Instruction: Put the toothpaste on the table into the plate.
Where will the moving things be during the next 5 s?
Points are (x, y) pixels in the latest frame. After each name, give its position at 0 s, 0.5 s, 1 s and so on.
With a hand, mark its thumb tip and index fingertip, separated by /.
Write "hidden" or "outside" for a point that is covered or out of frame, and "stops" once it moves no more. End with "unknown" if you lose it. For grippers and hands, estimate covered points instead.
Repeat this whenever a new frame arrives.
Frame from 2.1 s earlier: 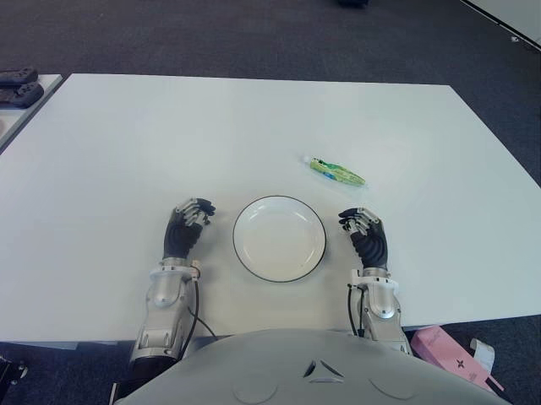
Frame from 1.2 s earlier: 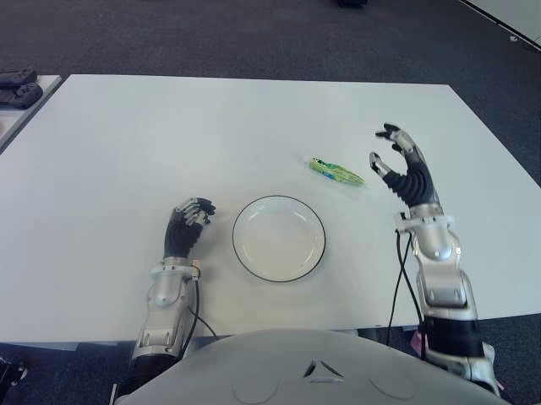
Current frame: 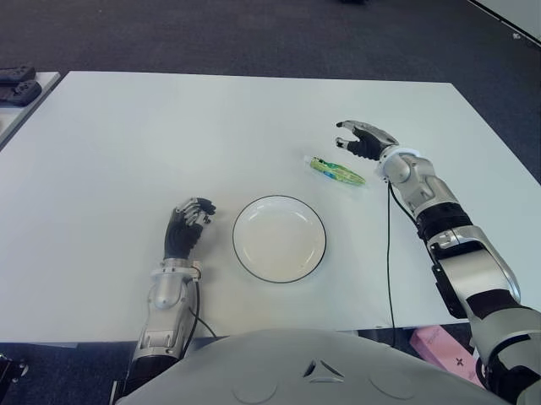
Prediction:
green toothpaste tube: (336, 172) (336, 172) (336, 172) (336, 172) (338, 173) (346, 173) (352, 173) (352, 171) (353, 170) (342, 164) (324, 154)
right robot hand: (337, 141)/(336, 125) (322, 163)/(324, 147) (322, 173)/(321, 159) (320, 176)/(321, 159) (321, 179)/(323, 160) (331, 176)/(330, 162) (337, 173)/(335, 162) (338, 171)/(337, 159) (339, 169)/(340, 156) (328, 163)/(329, 148) (310, 154)/(310, 138)

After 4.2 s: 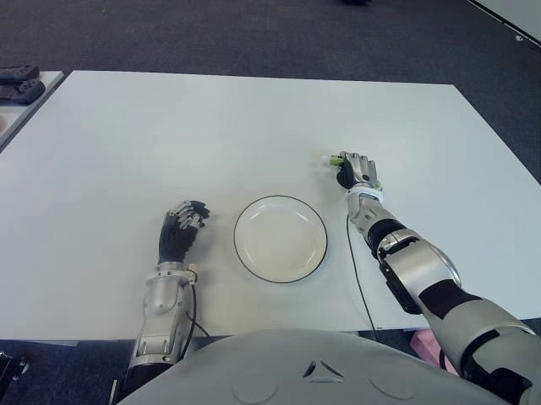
green toothpaste tube: (353, 170) (335, 160) (317, 150) (297, 149) (273, 186) (272, 216) (273, 227) (272, 232) (265, 246) stops
white plate with dark rim: (280, 239) (280, 239) (280, 239) (280, 239) (280, 239) (280, 239) (280, 245) (280, 250) stops
right robot hand: (339, 168)/(341, 154) (321, 159)/(322, 144) (303, 150)/(303, 133) (284, 152)/(279, 134) (264, 198)/(248, 184) (263, 233)/(246, 223) (263, 242)/(247, 235) (262, 245)/(245, 239) (267, 258)/(242, 235) (277, 261)/(244, 218) (292, 235)/(275, 185)

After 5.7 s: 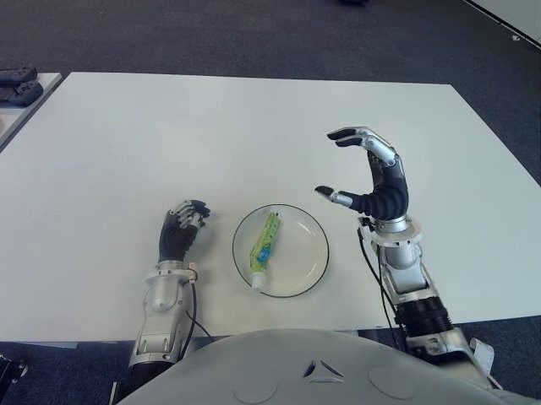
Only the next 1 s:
right robot hand: (316, 189)/(328, 135) (345, 179)/(348, 156) (362, 195)/(356, 183)

